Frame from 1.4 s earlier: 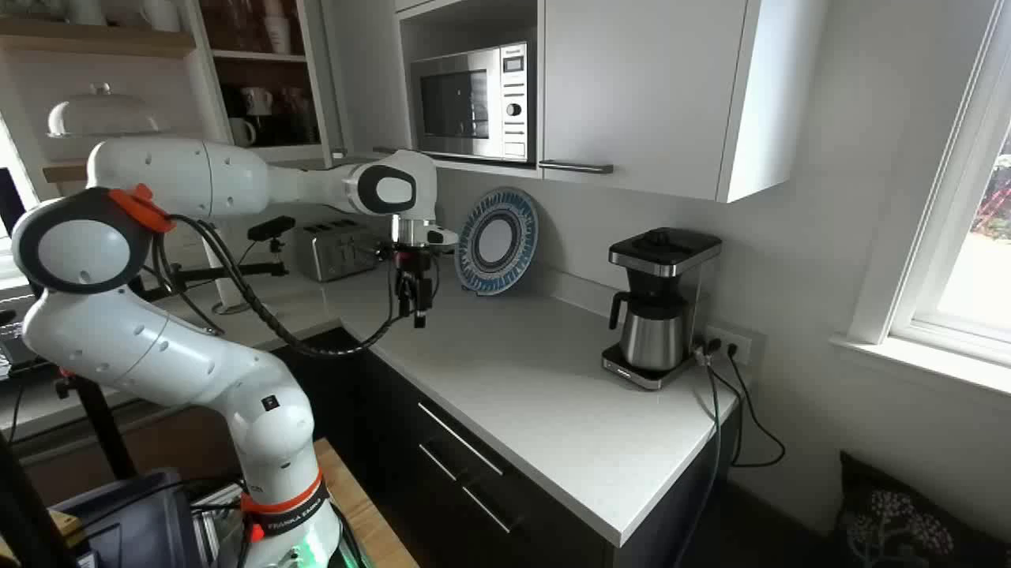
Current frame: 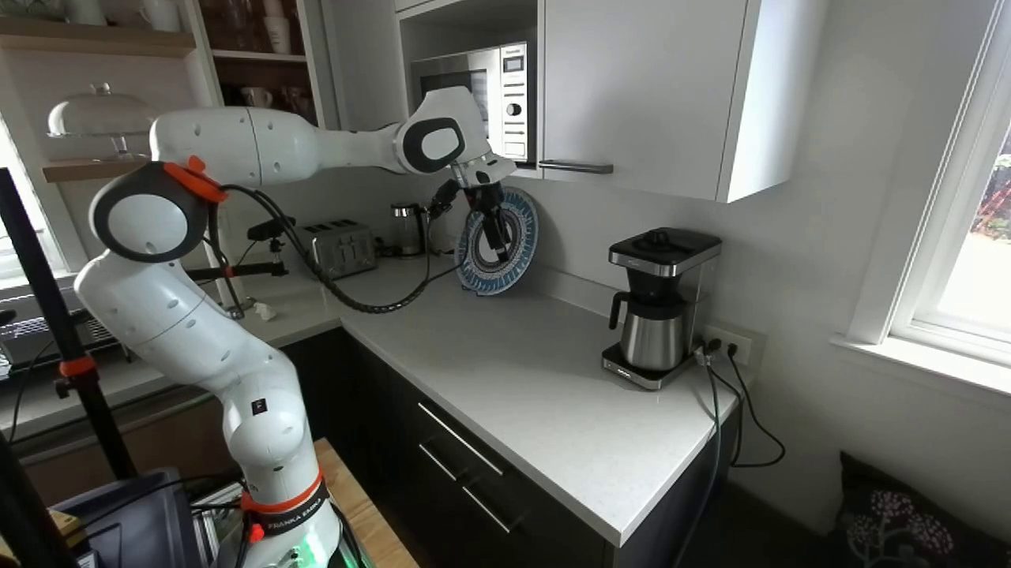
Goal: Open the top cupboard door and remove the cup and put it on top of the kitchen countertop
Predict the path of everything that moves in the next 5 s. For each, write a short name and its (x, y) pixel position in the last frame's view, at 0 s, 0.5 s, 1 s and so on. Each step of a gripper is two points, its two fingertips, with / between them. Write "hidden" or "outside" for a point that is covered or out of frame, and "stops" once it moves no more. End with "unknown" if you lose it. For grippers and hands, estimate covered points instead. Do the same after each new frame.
gripper: (507, 261)/(508, 245) (526, 240)/(530, 223) (535, 219)/(540, 199) (531, 196)/(536, 174) (536, 186)/(537, 163) (549, 181)/(548, 157) (552, 185)/(552, 160) (555, 190)/(557, 163) (554, 194)/(559, 169) (555, 195)/(557, 174) (554, 197)/(551, 178)

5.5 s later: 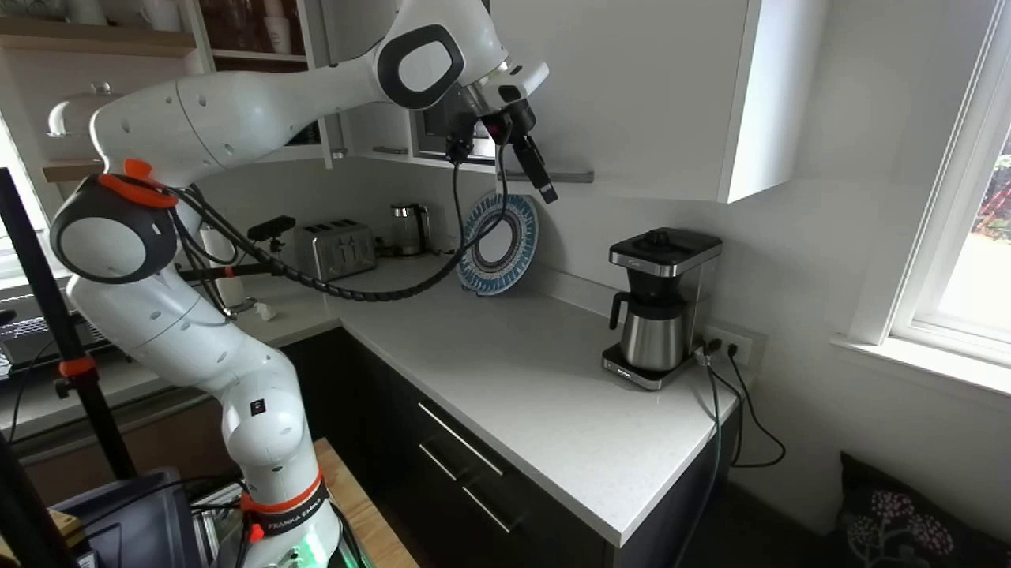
gripper: (554, 201)/(545, 182) (557, 210)/(545, 189) (562, 215)/(548, 192) (566, 217)/(550, 193) (573, 222)/(554, 195) (580, 228)/(559, 197) (616, 219)/(596, 185) (632, 212)/(612, 179) (600, 200)/(582, 179) (512, 203)/(506, 194) (446, 212)/(446, 209)

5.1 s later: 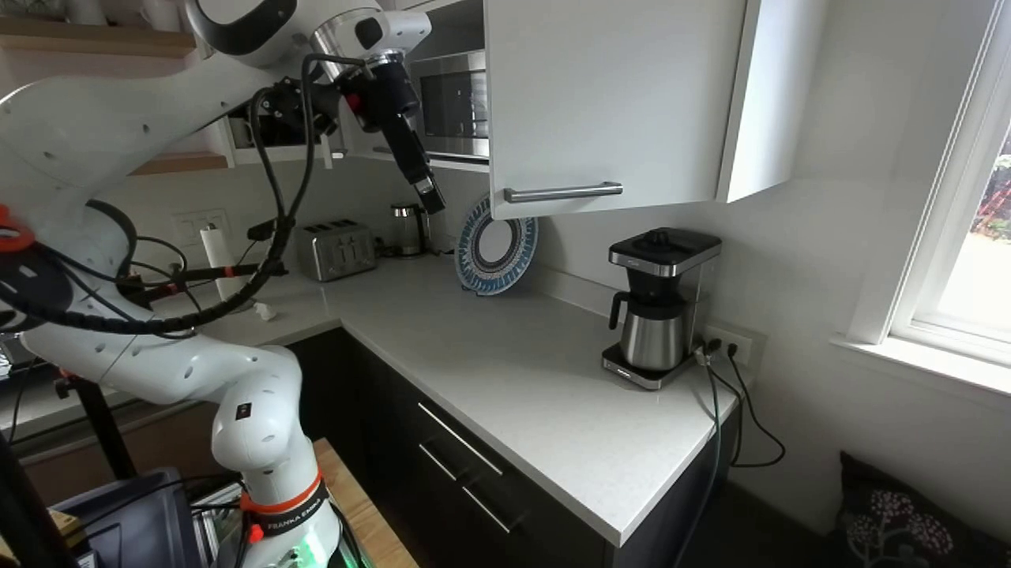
gripper: (440, 212)/(441, 209) (417, 217)/(425, 208) (446, 197)/(457, 179) (486, 192)/(492, 171) (491, 191)/(499, 169) (530, 184)/(542, 158) (565, 163)/(578, 136) (595, 148)/(605, 120) (608, 143)/(617, 115) (611, 140)/(618, 114) (622, 127)/(625, 102)

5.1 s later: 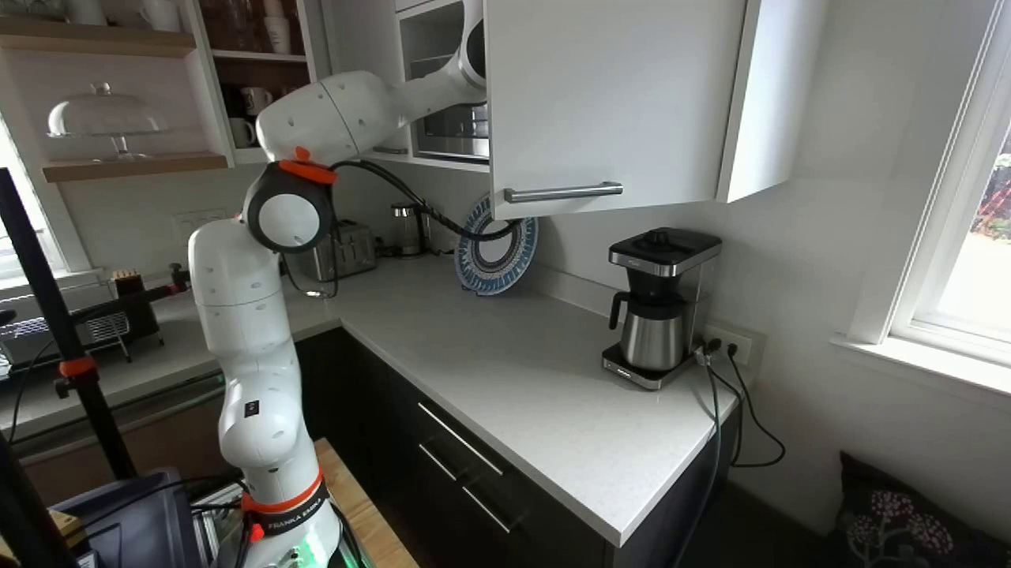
gripper: (626, 127)/(629, 102) (635, 131)/(637, 105) (641, 132)/(642, 105) (643, 138)/(645, 121) (638, 130)/(638, 129) (637, 120)/(637, 119) (616, 112)/(616, 111) (586, 115)/(586, 114) (566, 138)/(566, 137) (546, 175)/(547, 175) (528, 209)/(528, 208)

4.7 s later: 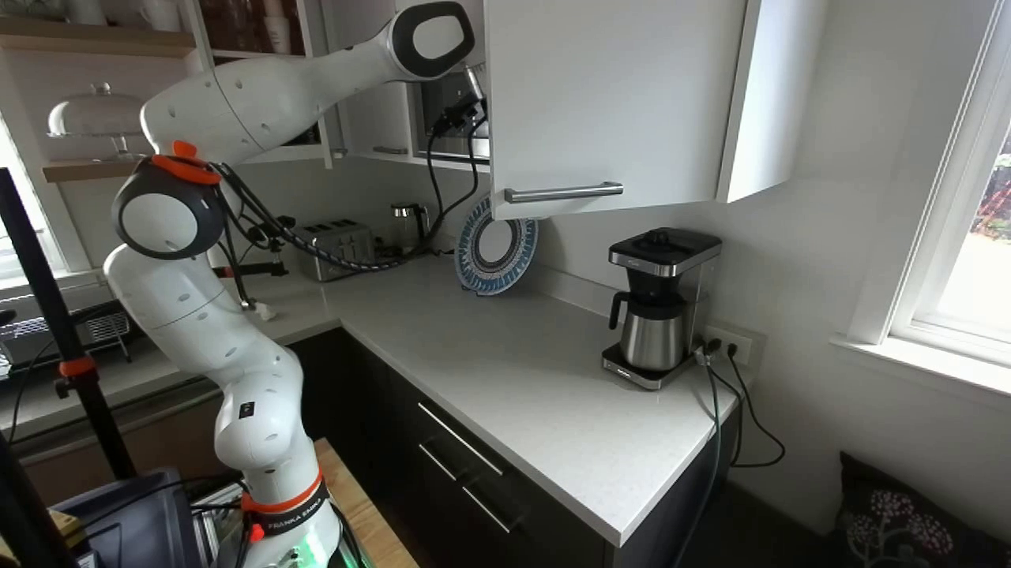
white paper cup: hidden hidden (512, 229) (505, 247) (494, 278) (491, 297) (501, 311) (510, 335) (517, 358) (518, 370) (518, 377)
gripper: (536, 193)/(537, 192) (523, 220)/(523, 220) (521, 224)/(522, 223) (497, 245)/(497, 244) (499, 281)/(499, 280) (496, 302)/(495, 302) (503, 313)/(503, 312) (521, 341)/(521, 340) (522, 364)/(521, 363) (524, 378)/(524, 378) (529, 381)/(523, 372)

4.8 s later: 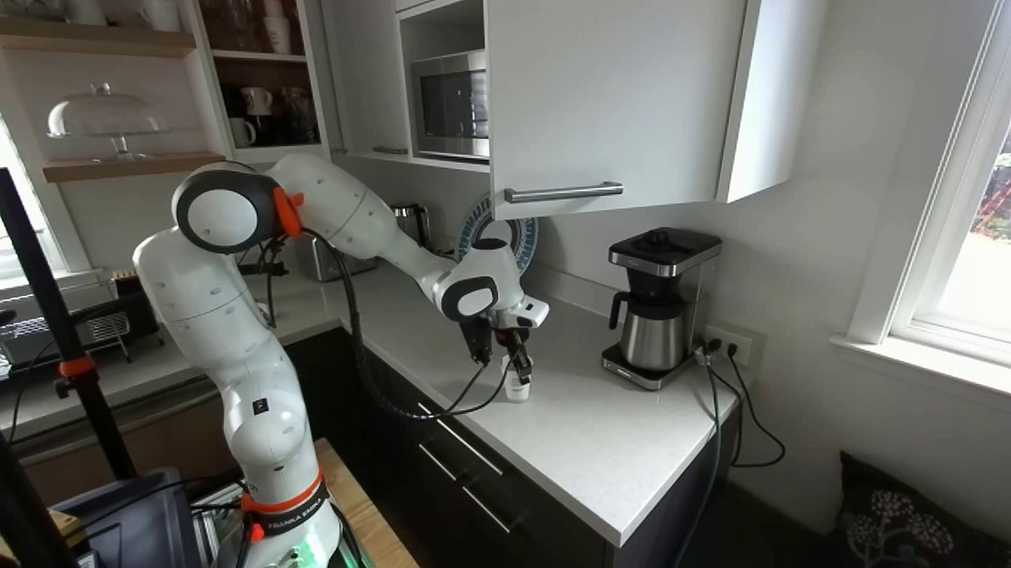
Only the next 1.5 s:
gripper: (525, 383)/(523, 379) (534, 363)/(524, 347) (526, 325)/(512, 306) (516, 302)/(503, 284)

